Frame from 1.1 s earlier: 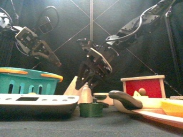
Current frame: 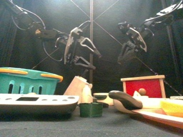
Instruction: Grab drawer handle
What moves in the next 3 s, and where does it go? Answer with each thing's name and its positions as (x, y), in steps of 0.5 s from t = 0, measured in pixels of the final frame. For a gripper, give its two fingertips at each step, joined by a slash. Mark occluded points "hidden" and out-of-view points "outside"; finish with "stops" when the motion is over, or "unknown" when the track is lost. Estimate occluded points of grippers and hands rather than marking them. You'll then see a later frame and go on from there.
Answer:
left gripper: (100, 57)/(95, 68) (116, 65)/(107, 77) (131, 73)/(120, 86) (145, 81)/(131, 93) (150, 85)/(135, 97) (150, 89)/(137, 98) (148, 92)/(138, 98)
right gripper: (119, 63)/(121, 64) (127, 68)/(130, 69) (136, 74)/(139, 75) (143, 78)/(146, 79) stops

